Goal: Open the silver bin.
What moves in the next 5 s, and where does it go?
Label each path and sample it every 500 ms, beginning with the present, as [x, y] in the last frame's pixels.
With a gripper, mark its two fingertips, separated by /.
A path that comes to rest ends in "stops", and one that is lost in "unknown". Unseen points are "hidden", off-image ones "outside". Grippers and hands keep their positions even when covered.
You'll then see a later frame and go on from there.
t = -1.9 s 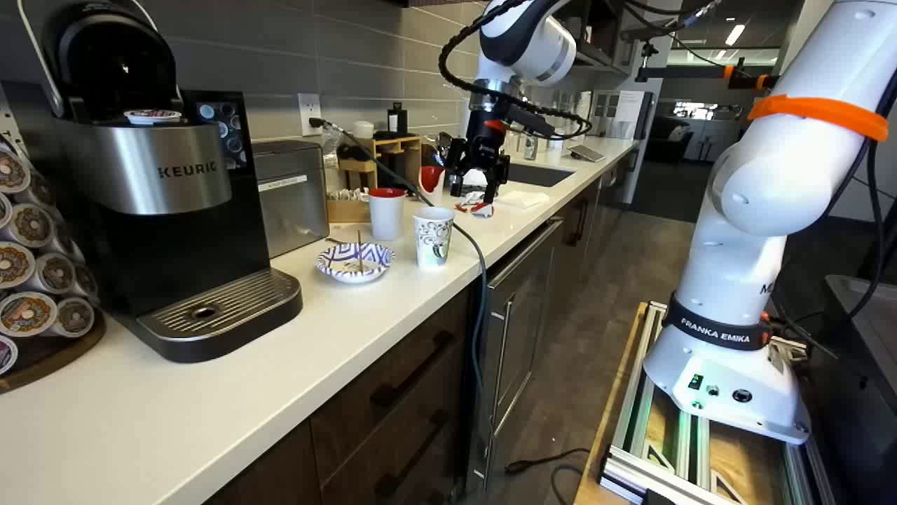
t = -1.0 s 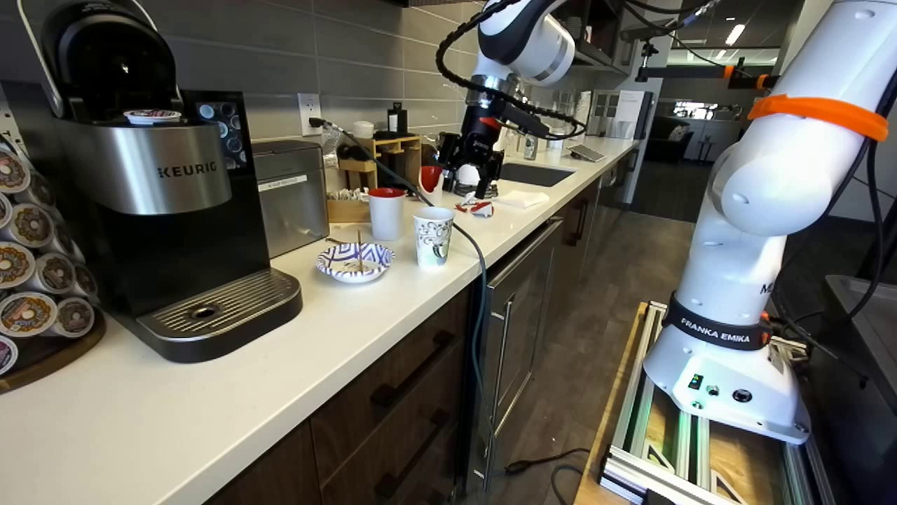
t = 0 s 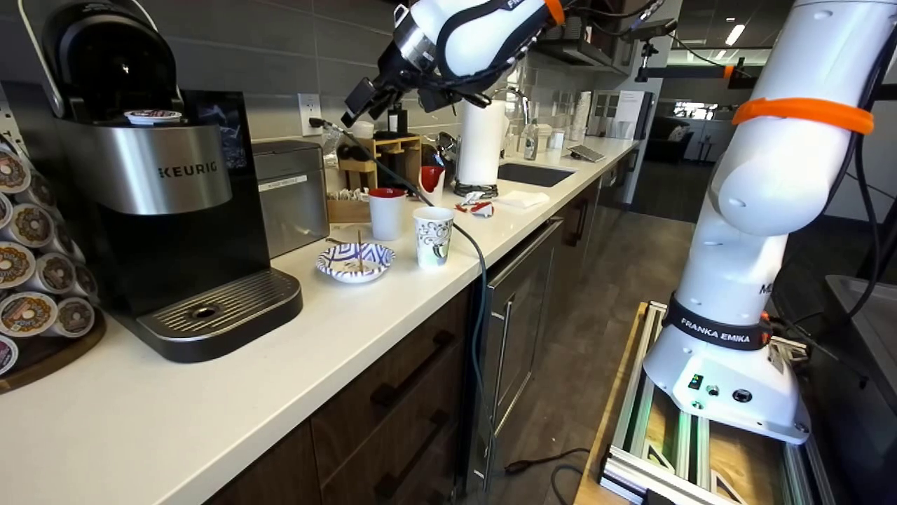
gripper: [371, 116]/[346, 124] [372, 89]/[356, 108] [368, 103]/[347, 117] [361, 80]/[343, 100] [342, 59]/[334, 92] [332, 104]/[326, 142] [334, 114]/[327, 151] [334, 113]/[326, 150] [314, 80]/[306, 122] [277, 80]/[273, 128] [294, 97]/[300, 144]

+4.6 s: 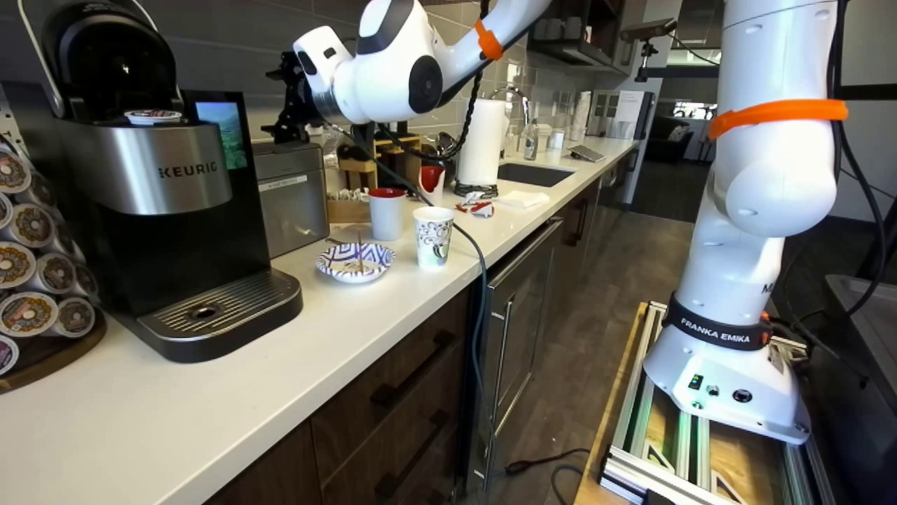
gripper: [268, 77]/[265, 126] [302, 103]/[311, 149] [307, 109]/[320, 153] [292, 102]/[305, 148] [278, 102]/[294, 148] [271, 108]/[288, 153] [270, 106]/[286, 150] [266, 83]/[281, 130] [265, 34]/[275, 85] [271, 90]/[289, 137] [272, 105]/[293, 150]

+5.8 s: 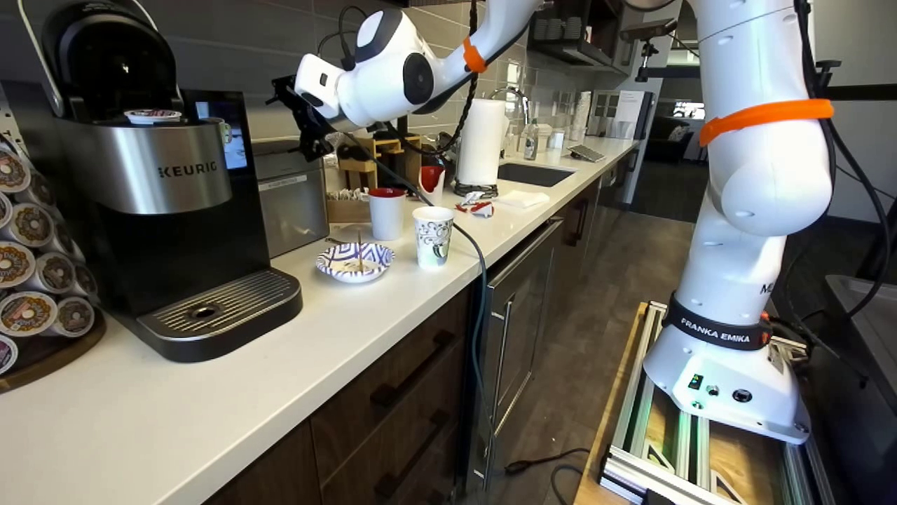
silver bin lid: [278, 146] [278, 146] [278, 144] [276, 142] [275, 140] [273, 137] [268, 131] [263, 125] stops
gripper: [269, 104]/[289, 148] [265, 103]/[286, 147] [264, 104]/[285, 148] [265, 112]/[287, 155] [262, 104]/[283, 148] [255, 85]/[275, 131] [244, 66]/[263, 114] [231, 71]/[253, 116] [226, 70]/[248, 115] [224, 70]/[245, 115] [230, 56]/[247, 101]

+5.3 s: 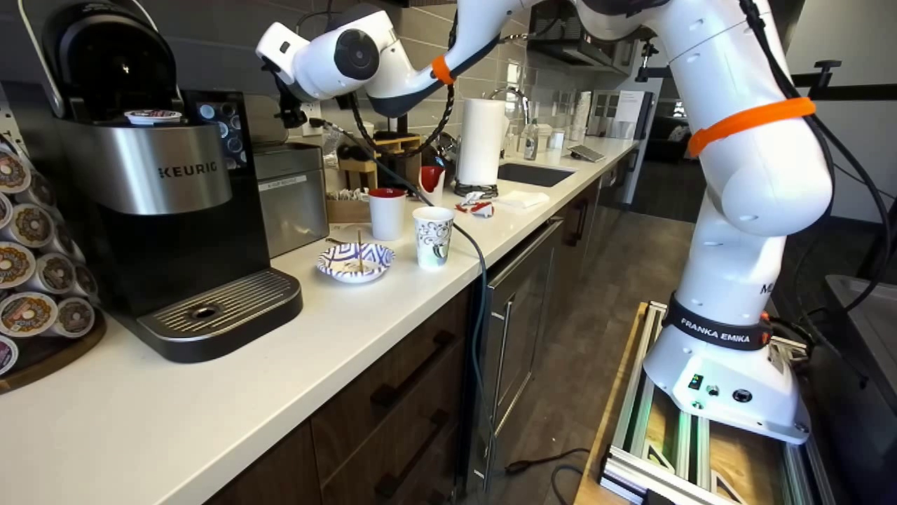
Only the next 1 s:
gripper: [265, 69]/[277, 112] [319, 79]/[324, 121] [334, 64]/[340, 113]

